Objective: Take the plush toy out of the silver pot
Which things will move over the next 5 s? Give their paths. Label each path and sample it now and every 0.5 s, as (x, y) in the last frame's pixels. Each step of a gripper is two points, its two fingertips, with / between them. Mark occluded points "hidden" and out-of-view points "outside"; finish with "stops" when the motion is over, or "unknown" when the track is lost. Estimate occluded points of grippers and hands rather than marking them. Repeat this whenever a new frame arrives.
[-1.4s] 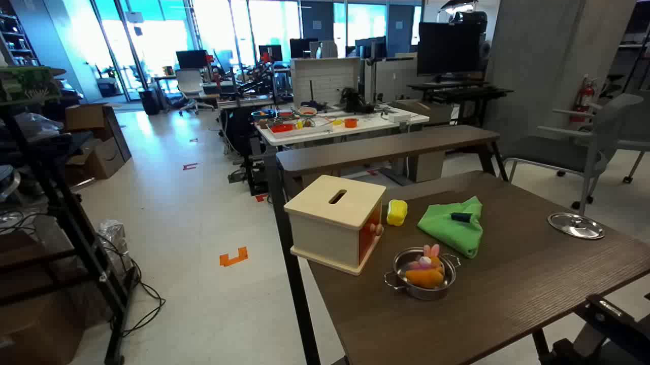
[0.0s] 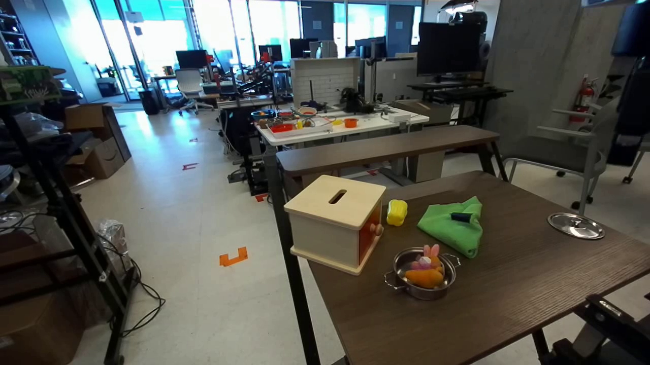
orange and pink plush toy: (426, 269) (426, 269) (426, 269) (426, 269) (426, 269) (426, 269) (426, 262) (431, 242) (449, 192) (494, 161) (521, 152)
gripper: (622, 145)/(620, 164) (529, 188)/(520, 215) (477, 209)/(466, 238) (451, 225)/(438, 254) (437, 240)/(425, 271) (428, 258)/(422, 272) (426, 256)/(425, 258) (430, 240)/(429, 241) (449, 189)/(448, 191) (499, 140)/(498, 141) (527, 148)/(525, 149)

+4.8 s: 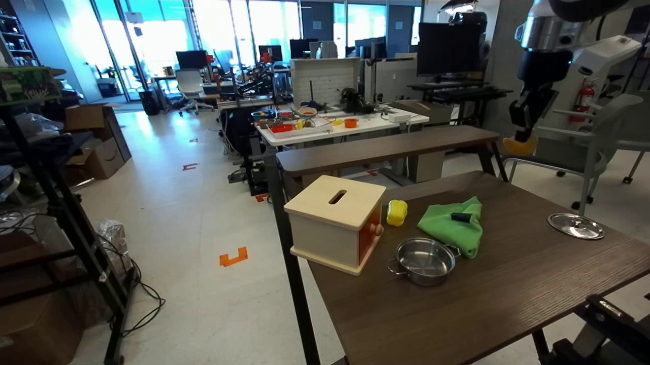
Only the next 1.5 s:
orange and pink plush toy: (521, 143) (520, 166) (516, 181) (513, 195)
gripper: (523, 140)/(521, 140) (523, 165)/(522, 165) (517, 188)/(515, 188) (518, 187)/(510, 191)

